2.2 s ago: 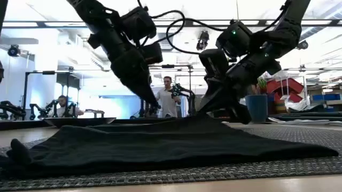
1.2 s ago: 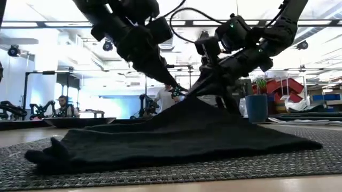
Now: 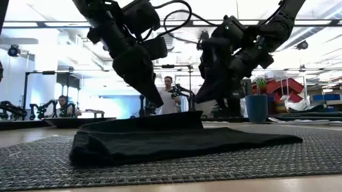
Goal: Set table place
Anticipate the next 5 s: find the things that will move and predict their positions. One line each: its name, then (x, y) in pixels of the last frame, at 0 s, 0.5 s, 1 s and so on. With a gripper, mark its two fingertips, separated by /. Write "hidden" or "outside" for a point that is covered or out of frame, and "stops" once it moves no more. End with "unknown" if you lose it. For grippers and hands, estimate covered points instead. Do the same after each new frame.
black cloth napkin: (167, 140) (167, 140) (167, 140) (167, 140) (171, 137) (201, 103) (211, 82) (213, 60) (204, 35) (236, 39) (218, 67)
left gripper: (162, 105)/(160, 106) (148, 95)/(145, 95) (122, 78)/(121, 77) (120, 89)/(118, 87) (120, 89)/(118, 87) (122, 89)/(120, 87) (136, 72)/(136, 69) (147, 59)/(147, 56) (152, 52)/(152, 48) (151, 55)/(149, 52) (148, 60)/(147, 58)
right gripper: (195, 101)/(198, 102) (198, 102)/(203, 103) (199, 115)/(206, 114) (188, 114)/(193, 114) (192, 119)/(196, 121) (211, 51)/(215, 52) (214, 19)/(219, 19) (216, 0)/(222, 0) outside outside (230, 5)/(233, 7)

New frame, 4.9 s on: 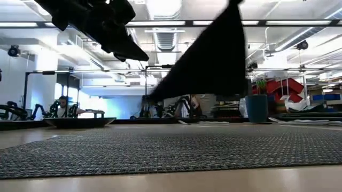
black cloth napkin: (211, 65) (245, 75) (199, 85) (239, 74) (228, 96) (213, 113) (206, 125) (193, 127) (183, 126) (166, 131) (166, 131)
left gripper: (148, 60)/(146, 58) (149, 61)/(147, 59) (149, 61)/(147, 59) (148, 62)/(146, 61) (140, 75)/(138, 73) (128, 92)/(125, 91) (121, 96)/(119, 94) (108, 103)/(107, 101) (109, 103)/(107, 101) (113, 99)/(111, 97) (140, 81)/(138, 79)
right gripper: (232, 4)/(235, 5) (223, 12)/(227, 13) (210, 13)/(214, 14) (238, 7)/(242, 9) (199, 48)/(203, 49) (158, 77)/(161, 79) (136, 87)/(139, 89) (128, 98)/(131, 100) (110, 87)/(114, 94) (105, 45)/(113, 66) (164, 14)/(169, 28)

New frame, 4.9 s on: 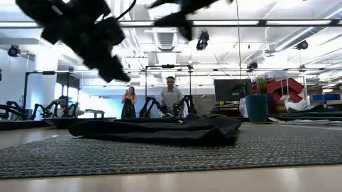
gray woven placemat: (175, 150) (175, 150) (175, 150) (175, 150) (175, 150) (176, 147) (178, 143) stops
left gripper: (129, 81)/(127, 79) (181, 80)/(180, 78) (212, 98)/(210, 96) (215, 110)/(212, 108) (217, 122)/(214, 119) (211, 133)/(209, 129) (207, 129)/(207, 126) (201, 120)/(203, 118) (203, 122)/(205, 119) (204, 125)/(204, 122) (203, 128)/(202, 125)
right gripper: (149, 7)/(153, 24) (228, 41)/(231, 46) (251, 71)/(253, 77) (254, 76)/(256, 82) (256, 81)/(259, 87) stops

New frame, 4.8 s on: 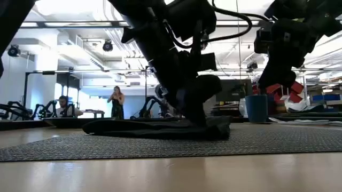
black cloth napkin: (161, 129) (161, 129) (161, 129) (161, 129) (161, 129) (162, 128) (162, 127) (162, 126) (162, 119) (171, 112) (187, 113)
left gripper: (204, 129)/(203, 125) (201, 127)/(201, 125) (205, 119)/(200, 117) (205, 125)/(205, 122) (205, 128)/(205, 125) (205, 124)/(206, 122) (204, 119)/(206, 117) (204, 111)/(206, 109) (192, 94)/(194, 93) (200, 83)/(202, 81) (218, 84)/(220, 82)
right gripper: (258, 83)/(260, 89) (258, 83)/(260, 89) (258, 83)/(260, 89) (258, 83)/(260, 89) (258, 83)/(260, 89) (258, 83)/(261, 89) (259, 84)/(261, 90) (259, 84)/(261, 90) (259, 84)/(261, 90) (255, 80)/(257, 86) (244, 62)/(245, 70)

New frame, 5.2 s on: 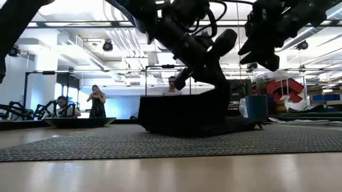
black cloth napkin: (193, 114) (210, 115) (232, 118) (248, 121) (254, 123) stops
left gripper: (225, 86)/(227, 84) (242, 85)/(244, 82) (277, 93)/(279, 90) (292, 93)/(298, 90) (283, 98)/(290, 94) (259, 106)/(263, 102) (222, 103)/(223, 100) (194, 89)/(195, 85) (193, 86)/(194, 83) (170, 108)/(173, 105) (151, 127)/(154, 124)
right gripper: (238, 54)/(240, 63) (240, 57)/(242, 65) (242, 58)/(243, 66) (244, 58)/(245, 66) (248, 61)/(250, 70) (254, 66)/(257, 76) (262, 73)/(266, 82) (274, 82)/(279, 90) (280, 100)/(285, 107) (288, 110)/(293, 115) (297, 119)/(301, 122)

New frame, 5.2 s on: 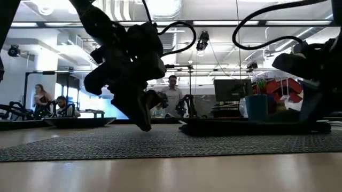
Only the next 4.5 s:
black cloth napkin: (256, 125) (250, 125) (243, 126) (239, 126) stops
gray woven placemat: (179, 142) (174, 142) (170, 143) (167, 143) stops
left gripper: (146, 131)/(150, 129) (147, 130)/(151, 127) (148, 128)/(151, 126) (173, 108)/(175, 106) (210, 92)/(214, 88) (194, 104)/(199, 101) (176, 114)/(180, 111) (174, 119)/(178, 115) (176, 123)/(179, 119) (176, 124)/(180, 121)
right gripper: (300, 122)/(305, 125) (276, 111)/(280, 114) (253, 99)/(256, 102) (249, 87)/(252, 90) (268, 87)/(271, 88) (271, 89)/(274, 91) (264, 91)/(270, 95) (257, 95)/(266, 101) (256, 95)/(265, 101) (253, 93)/(264, 98)

